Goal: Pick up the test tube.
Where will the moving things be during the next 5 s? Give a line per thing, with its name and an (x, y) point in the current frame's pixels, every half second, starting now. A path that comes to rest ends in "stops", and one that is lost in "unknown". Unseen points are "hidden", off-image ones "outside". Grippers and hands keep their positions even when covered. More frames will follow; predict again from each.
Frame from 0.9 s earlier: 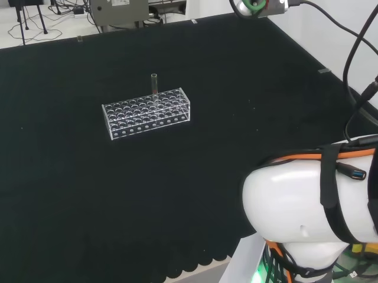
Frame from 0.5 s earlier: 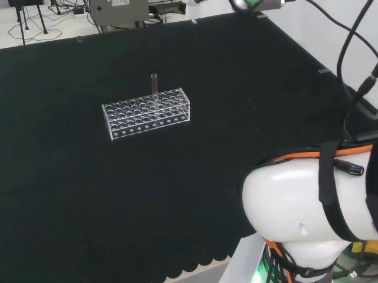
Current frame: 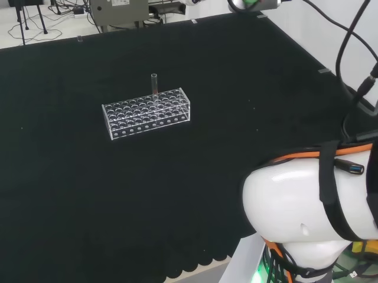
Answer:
robot's hand: outside outside outside (159, 3) (156, 20) (155, 33) (156, 44) (158, 56) (156, 67) (156, 77) (157, 81)

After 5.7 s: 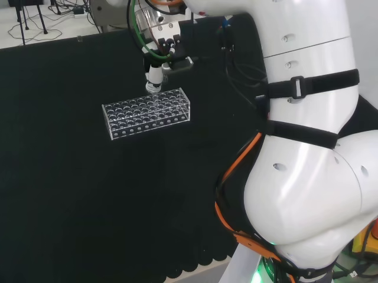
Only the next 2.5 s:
clear glass test tube: (155, 93) (154, 91) (152, 90) (152, 90) (152, 83) (152, 75)
robot's hand: (157, 84) (155, 78) (156, 84) (153, 75) (154, 71) (155, 61)

